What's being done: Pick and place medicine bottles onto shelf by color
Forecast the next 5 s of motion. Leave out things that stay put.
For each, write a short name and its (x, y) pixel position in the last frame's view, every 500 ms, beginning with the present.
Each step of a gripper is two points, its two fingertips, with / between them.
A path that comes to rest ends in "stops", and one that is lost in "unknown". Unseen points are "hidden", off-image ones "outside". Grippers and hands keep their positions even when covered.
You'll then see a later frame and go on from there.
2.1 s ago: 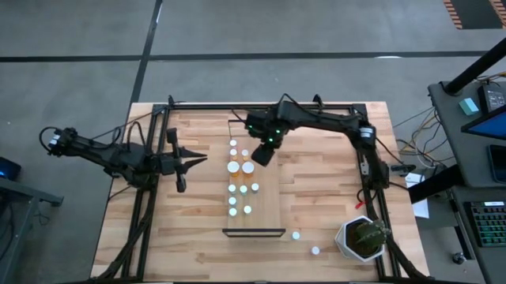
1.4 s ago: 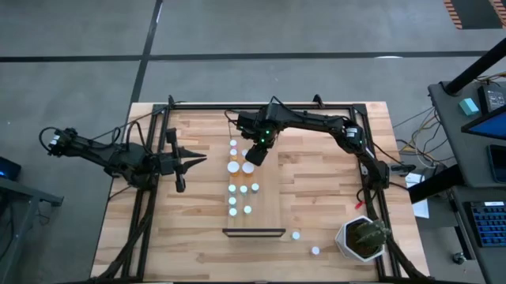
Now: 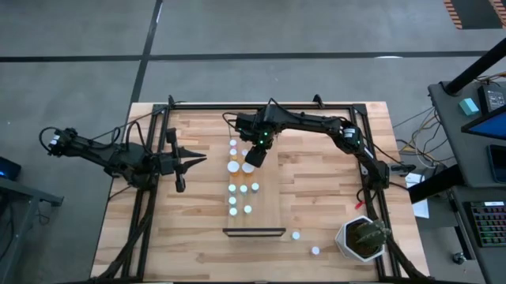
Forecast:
green bottle with white cap: (295, 236) (295, 236) (295, 236) (295, 236) (295, 236) (295, 236) (295, 236) hidden hidden (296, 203) (287, 188)
robot's left gripper: (206, 156)/(207, 157) (206, 156)/(207, 157) (210, 158)/(210, 159) (219, 173)/(219, 174) (217, 175)/(217, 176) (217, 174)/(217, 175) (216, 173)/(216, 174) stops
robot's right gripper: (258, 155)/(261, 151) (258, 156)/(261, 150) (259, 155)/(262, 149) (271, 181)/(272, 173) (298, 220)/(298, 211) (303, 235)/(302, 221) (301, 243)/(299, 228) (295, 242)/(294, 230) (294, 238)/(293, 232) (295, 223)/(295, 217) (282, 189)/(283, 183)

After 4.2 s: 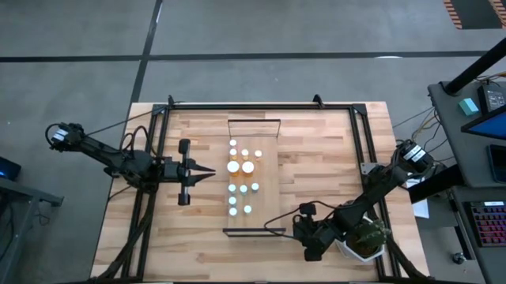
green bottle with white cap: hidden (296, 203) (284, 188) (276, 187) (271, 190) (269, 193) (267, 195) (265, 194) (265, 189) stops
robot's left gripper: (216, 172)/(216, 173) (215, 171)/(215, 172) (210, 171)/(210, 172) (206, 170)/(206, 171) (205, 170)/(205, 171) (205, 169)/(205, 170) (204, 162)/(204, 163) stops
robot's right gripper: (294, 238)/(294, 232) (292, 206)/(293, 200) (280, 188)/(280, 182) (271, 190)/(272, 184) (268, 190)/(268, 185) (267, 196)/(267, 191) (266, 199)/(265, 194) (263, 199)/(263, 194) (263, 190)/(263, 185) stops

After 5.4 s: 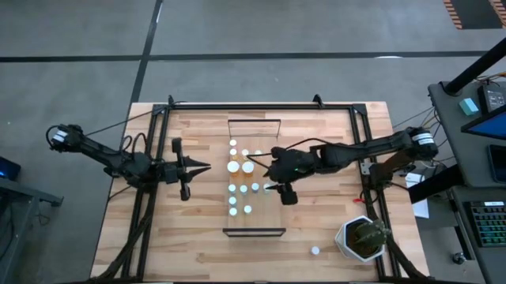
robot's left gripper: (211, 166)/(211, 167) (222, 167)/(222, 168) (215, 163)/(215, 164) (206, 145)/(206, 146) stops
robot's right gripper: (265, 187)/(263, 177) (263, 172)/(263, 162) (262, 176)/(262, 163) (253, 182)/(252, 171) (243, 188)/(242, 180) (241, 191)/(240, 181) (242, 196)/(241, 185) (243, 194)/(243, 184) (242, 194)/(242, 184) (243, 192)/(243, 182) (242, 190)/(242, 182)

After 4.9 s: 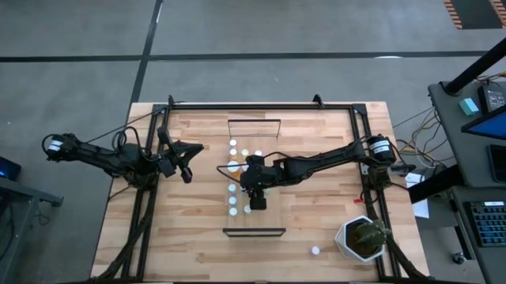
robot's left gripper: (203, 146)/(204, 147) (203, 147)/(204, 147) (203, 146)/(204, 147) (198, 132)/(198, 132) (195, 130)/(196, 131) (201, 134)/(201, 135) stops
robot's right gripper: (242, 190)/(242, 181) (242, 188)/(242, 180) (259, 171)/(259, 163) (270, 151)/(271, 142) (266, 155)/(267, 146) (256, 185)/(256, 183) (254, 185)/(253, 182) (256, 189)/(256, 180) (254, 192)/(254, 183) (253, 191)/(254, 186) (251, 192)/(251, 187)

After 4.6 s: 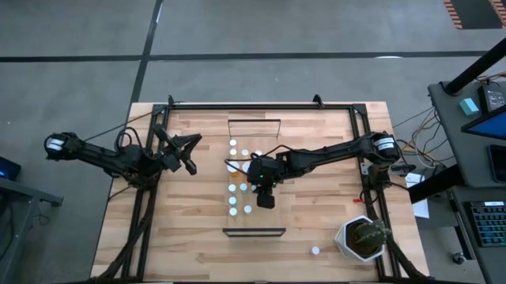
green bottle with white cap: (255, 188) (253, 189) (251, 190) (245, 193) (244, 198) stops
robot's right gripper: (253, 191)/(254, 186) (251, 192)/(251, 187) (248, 196)/(248, 191) (243, 198)/(244, 193) (241, 200)/(242, 195) (242, 201)/(242, 196) (243, 201)/(244, 195) (244, 201)/(245, 196) (244, 201)/(244, 196) (243, 203)/(245, 194) (252, 196)/(252, 187)

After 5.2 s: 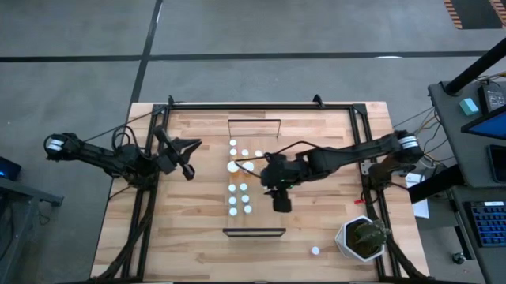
green bottle with white cap: (267, 189) (267, 189) (267, 189) (267, 189) (267, 189) (262, 187) (258, 186) stops
robot's right gripper: (264, 193)/(263, 185) (274, 190)/(275, 181) (272, 191)/(272, 181) (269, 191)/(269, 182) (265, 192)/(265, 184) (262, 189)/(263, 185) (254, 187)/(254, 184) stops

